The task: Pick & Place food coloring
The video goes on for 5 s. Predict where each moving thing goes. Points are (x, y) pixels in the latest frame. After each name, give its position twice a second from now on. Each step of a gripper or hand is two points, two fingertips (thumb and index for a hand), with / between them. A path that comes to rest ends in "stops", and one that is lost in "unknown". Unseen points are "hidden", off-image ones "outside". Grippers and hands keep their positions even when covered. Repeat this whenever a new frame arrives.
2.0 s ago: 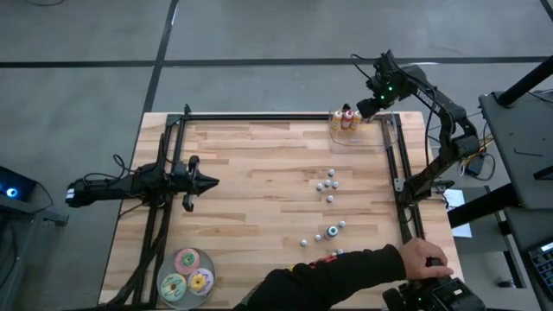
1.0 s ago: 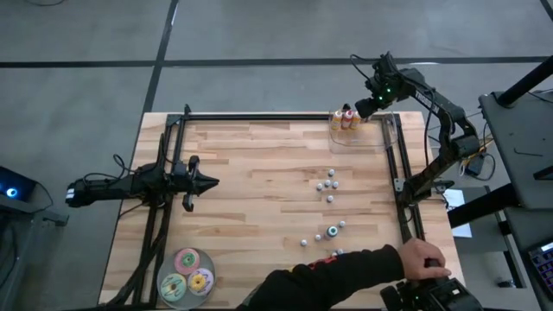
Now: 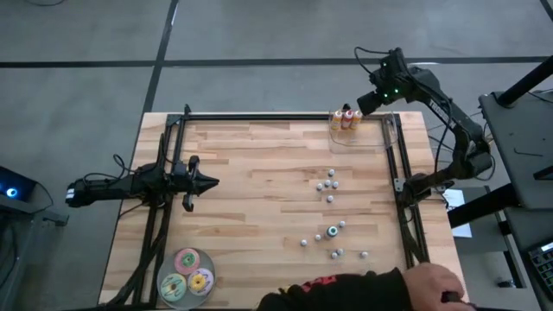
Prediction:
purple food coloring bottle: hidden hidden (339, 117) (338, 118) (336, 123) (334, 126) stops
right gripper: (365, 111)/(372, 106) (351, 116)/(357, 110) (340, 120)/(344, 112) (337, 123)/(340, 114) (336, 126)/(337, 117) (334, 130)/(335, 121) stops
human hand: (473, 308)/(461, 297) (441, 309)/(431, 302) (418, 308)/(410, 300) (410, 306)/(403, 299) (406, 304)/(399, 297) (397, 297)/(389, 289) (395, 294)/(388, 287) (393, 289)/(387, 282) (391, 285)/(386, 278) stops

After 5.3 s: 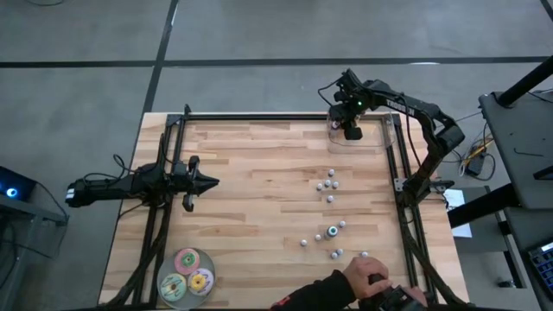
right gripper: (334, 132)/(334, 123) (334, 132)/(334, 123) (334, 133)/(334, 122) (334, 134)/(334, 121) (335, 135)/(334, 119) (337, 132)/(334, 115) (340, 130)/(337, 113) (343, 142)/(342, 128) (346, 155)/(345, 142) (342, 170)/(340, 158) (339, 191)/(335, 179)

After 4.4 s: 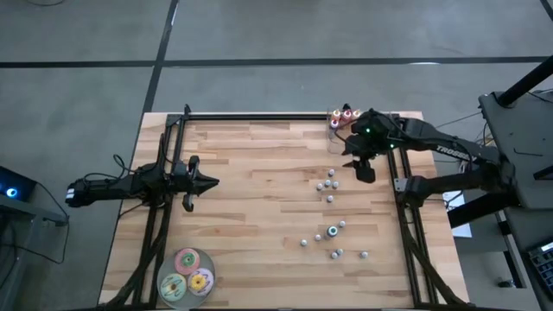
teal food coloring bottle: (331, 233) (331, 233) (331, 233) (331, 233) (331, 233) (331, 233) hidden hidden hidden hidden (325, 213)
right gripper: (342, 166)/(341, 154) (340, 187)/(336, 175) (337, 208)/(331, 196) (336, 227)/(328, 214) (338, 232)/(328, 221) (338, 237)/(328, 225) (337, 238)/(327, 227) (335, 237)/(328, 228) (333, 233)/(328, 226) (331, 227)/(326, 220) (328, 215)/(323, 208)

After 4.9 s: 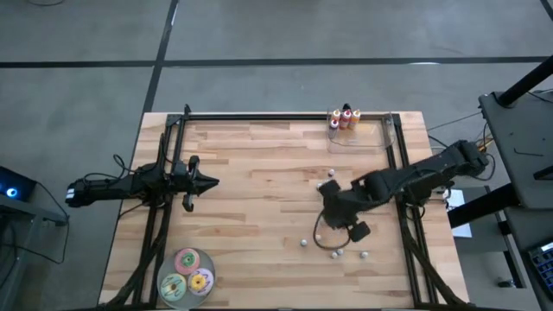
teal food coloring bottle: (326, 219) (320, 185) (326, 164) hidden hidden hidden (360, 128) (362, 125) (365, 122) stops
right gripper: (329, 222)/(324, 215) (321, 189)/(319, 181) (326, 168)/(326, 159) (339, 149)/(342, 141) (352, 130)/(358, 124) (354, 130)/(361, 125) (356, 129)/(364, 125) (358, 127)/(366, 123) (360, 123)/(369, 120) stops
human hand: outside outside outside outside outside outside (383, 308)/(395, 293) (388, 304)/(399, 288) (391, 300)/(404, 283) (395, 295)/(409, 279) (393, 293)/(407, 278)

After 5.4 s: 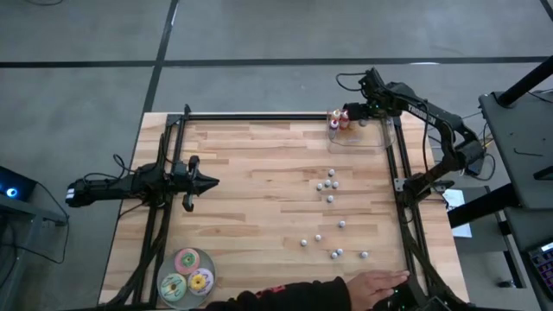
right gripper: (359, 119)/(369, 117) (359, 120)/(368, 119) (358, 120)/(368, 119) (357, 120)/(369, 119) (356, 120)/(369, 119) (356, 120)/(370, 119) (356, 120)/(372, 119) (359, 122)/(374, 119) (359, 131)/(370, 123) (352, 146)/(358, 134) (343, 158)/(345, 146)
human hand: (393, 292)/(407, 277) (389, 289)/(402, 274) (387, 287)/(400, 272) (387, 286)/(400, 272) (388, 286)/(401, 273) (390, 287)/(402, 273) (394, 292)/(407, 278) (411, 303)/(424, 294) (428, 309)/(440, 308) outside outside

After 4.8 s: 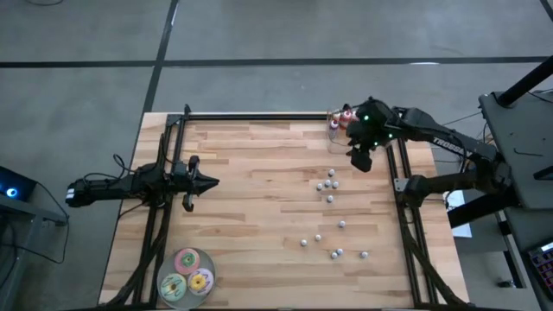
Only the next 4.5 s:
right gripper: (346, 155)/(348, 143) (339, 163)/(340, 150) (333, 171)/(332, 157) (332, 175)/(331, 162) (332, 178)/(329, 165) (331, 178)/(329, 167) stops

